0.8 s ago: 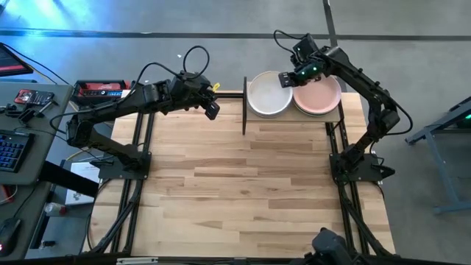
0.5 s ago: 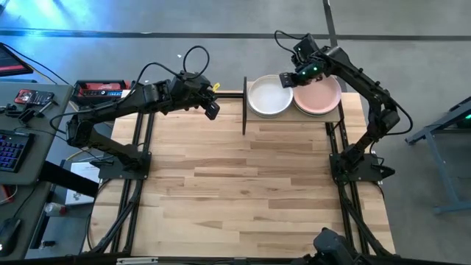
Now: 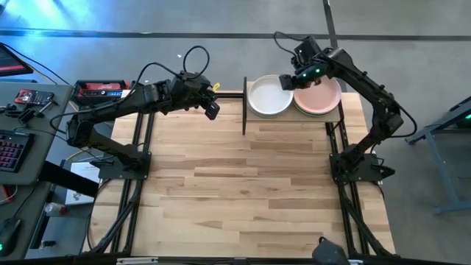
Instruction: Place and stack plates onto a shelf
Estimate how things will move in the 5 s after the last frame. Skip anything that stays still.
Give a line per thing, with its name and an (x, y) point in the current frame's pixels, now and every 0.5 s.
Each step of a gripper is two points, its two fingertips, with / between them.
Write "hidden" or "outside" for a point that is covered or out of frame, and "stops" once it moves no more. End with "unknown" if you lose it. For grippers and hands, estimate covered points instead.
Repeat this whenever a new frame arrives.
robot's left gripper: (214, 92)/(218, 96) (214, 92)/(218, 96) (214, 92)/(218, 96) (214, 92)/(218, 96) (214, 92)/(218, 96) (221, 89)/(224, 93) (208, 125)/(210, 130) (191, 145)/(191, 151) (192, 157)/(191, 162) (192, 162)/(191, 167) (191, 162)/(191, 167)
robot's right gripper: (284, 89)/(291, 88) (281, 97)/(288, 95) (281, 98)/(288, 96) (278, 97)/(285, 94) (277, 97)/(283, 93) (267, 105)/(270, 98) (276, 111)/(277, 102) (283, 120)/(281, 112) (292, 144)/(287, 134) (296, 153)/(290, 144) (294, 157)/(289, 148)

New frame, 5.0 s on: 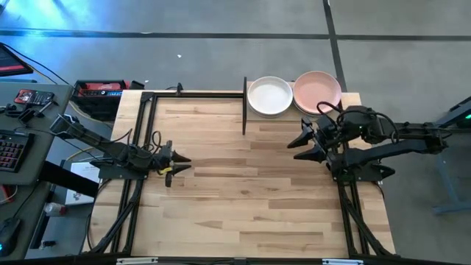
robot's left gripper: (191, 162)/(191, 167) (191, 163)/(191, 168) (191, 163)/(191, 168) (191, 163)/(191, 168) (190, 162)/(190, 167) (187, 157)/(186, 162) (183, 154)/(183, 158) stops
robot's right gripper: (294, 157)/(289, 148) (311, 147)/(307, 136) (320, 140)/(318, 129) (305, 151)/(303, 142) (299, 156)/(297, 147) (295, 153)/(295, 145) (295, 158)/(294, 149) stops

